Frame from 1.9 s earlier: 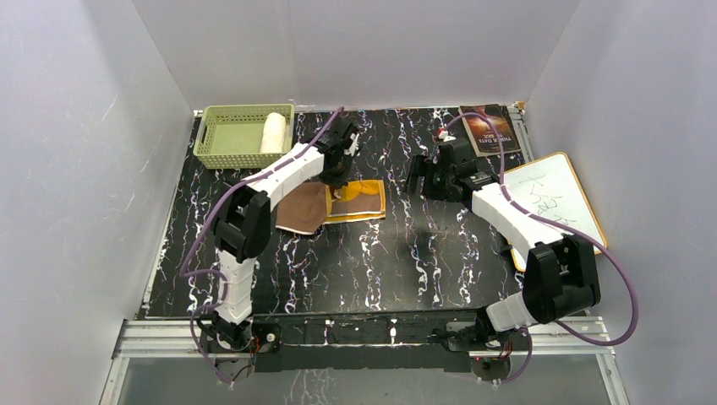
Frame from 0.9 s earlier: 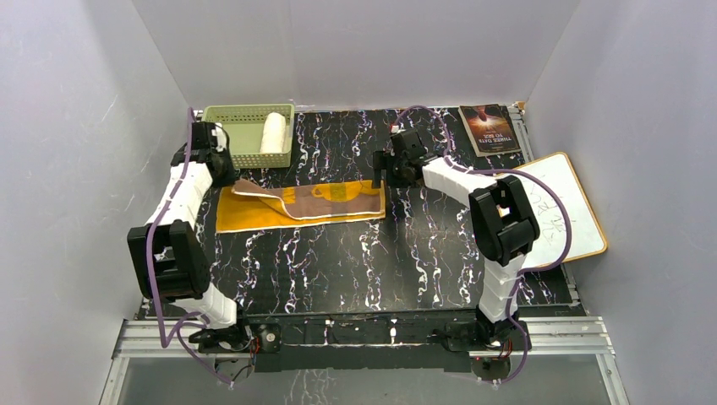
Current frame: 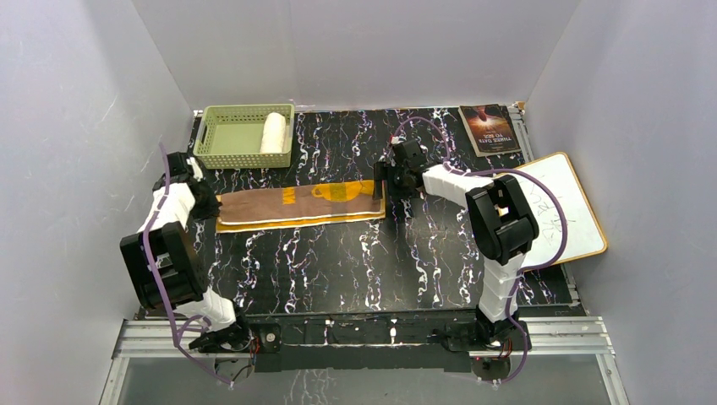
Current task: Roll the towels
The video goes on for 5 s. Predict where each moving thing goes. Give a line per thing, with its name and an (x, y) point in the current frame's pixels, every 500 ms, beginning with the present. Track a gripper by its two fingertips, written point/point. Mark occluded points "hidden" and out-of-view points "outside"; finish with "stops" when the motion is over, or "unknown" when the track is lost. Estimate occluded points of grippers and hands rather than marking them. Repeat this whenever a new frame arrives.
robot's left gripper: (217, 215)/(218, 214) (214, 224)/(223, 218) (210, 211)/(225, 199) (211, 166)/(216, 164) (237, 195)/(238, 194) (230, 192)/(231, 191) (224, 195)/(225, 194) (202, 172)/(210, 166) (218, 198)/(226, 189) stops
robot's right gripper: (374, 197)/(399, 197) (373, 198)/(398, 197) (370, 201)/(395, 200) (362, 195)/(378, 194) (351, 172)/(353, 172) (359, 181)/(361, 181) (387, 172)/(389, 172) (368, 183)/(370, 183) (364, 207)/(367, 206) (358, 196)/(366, 194) (362, 226)/(367, 225)

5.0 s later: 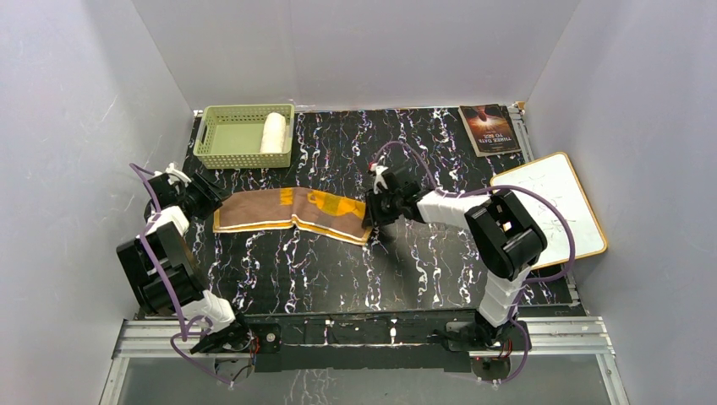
brown and yellow towel: (294, 211) (321, 206) (345, 201) stops
robot's left gripper: (221, 202)/(229, 193) (231, 211)/(239, 201) (261, 212)/(269, 203) (260, 214)/(269, 205) (254, 225)/(265, 214) (269, 237)/(276, 223) (275, 251)/(280, 234) (273, 243)/(277, 225) (256, 231)/(261, 215) (255, 230)/(262, 215) (259, 237)/(266, 221)
robot's right gripper: (364, 224)/(369, 223) (411, 189)/(418, 190) (417, 185)/(424, 187) (415, 184)/(421, 186) (411, 184)/(417, 187) stops

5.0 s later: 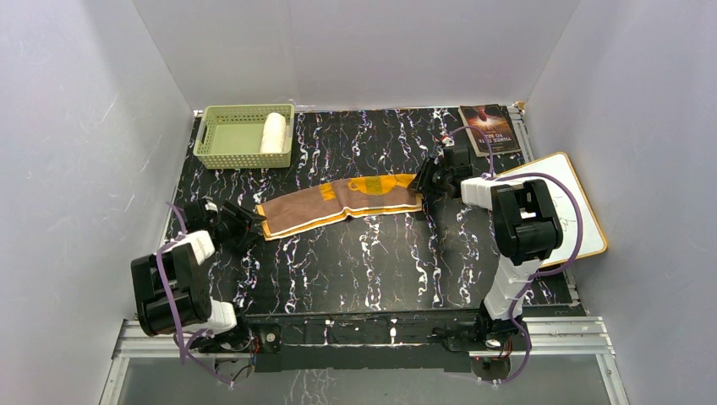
brown and yellow towel: (341, 201) (341, 201) (341, 201) (340, 201) (322, 206) (310, 207) (325, 206) (339, 205) (345, 205) stops
robot's left gripper: (259, 238)/(265, 221) (263, 231)/(269, 215) (264, 227)/(269, 213) (267, 221)/(268, 220) (245, 218)/(245, 218) (226, 214)/(227, 213) (270, 181)/(272, 181) (336, 179)/(337, 179) (357, 182)/(358, 182) (367, 196)/(370, 198) (369, 171)/(385, 175)
robot's right gripper: (409, 187)/(416, 190) (409, 188)/(416, 190) (409, 188)/(416, 190) (408, 188)/(416, 190) (398, 187)/(421, 194) (403, 191)/(427, 199) (406, 190)/(433, 198) (410, 194)/(438, 202) stops

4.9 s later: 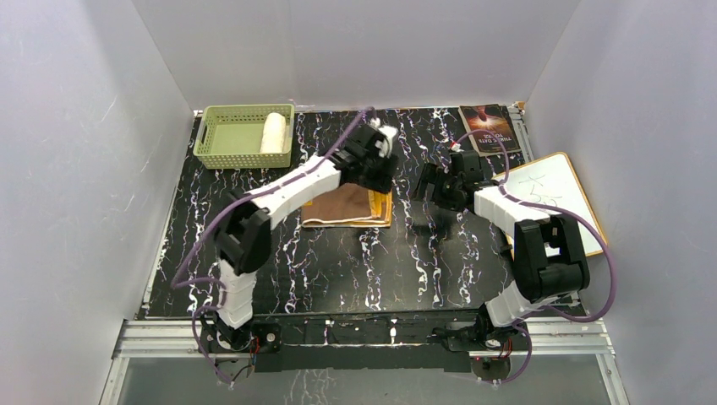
robot's left gripper: (373, 184)/(388, 189) (317, 162)/(331, 162) (323, 175)/(334, 174) (322, 190)/(331, 189) stops
robot's right gripper: (412, 196)/(440, 205) (372, 180)/(393, 180) (365, 191)/(381, 190) (365, 198)/(373, 198) (367, 193)/(369, 194) (370, 190)/(373, 190) (379, 196)/(396, 198) (375, 195)/(388, 194) (373, 191)/(380, 191) (371, 192)/(386, 191) (369, 190)/(378, 189)

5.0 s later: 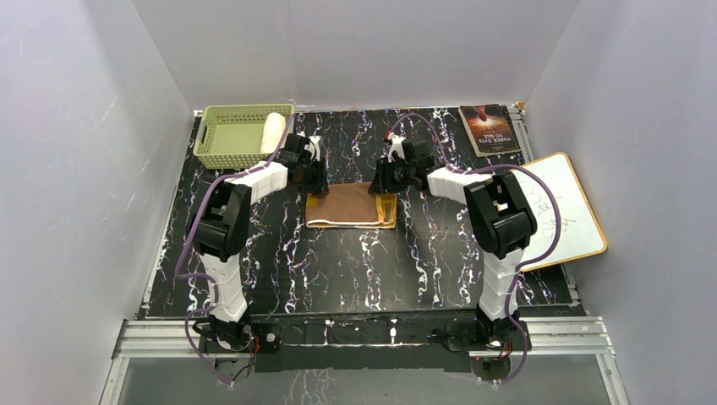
brown and yellow towel: (352, 206) (347, 207) (343, 209) (339, 210) (334, 211) (330, 212) (326, 214) (321, 215) (317, 216) (313, 218) (308, 219)
robot's left gripper: (318, 191)/(327, 191) (314, 186)/(323, 186) (316, 179)/(325, 179) (317, 180)/(325, 180) (248, 151)/(255, 145) (252, 168)/(258, 161) (257, 184)/(263, 176) (252, 196)/(261, 186) (252, 196)/(261, 186) (247, 185)/(257, 175) (246, 169)/(256, 158)
robot's right gripper: (369, 190)/(377, 189) (372, 188)/(373, 188) (377, 181)/(378, 182) (376, 182)/(377, 184) (308, 168)/(310, 169) (265, 183)/(267, 184) (248, 162)/(249, 164) (270, 178)/(271, 179) (303, 153)/(305, 154) (354, 160)/(356, 161) (432, 103)/(434, 104)

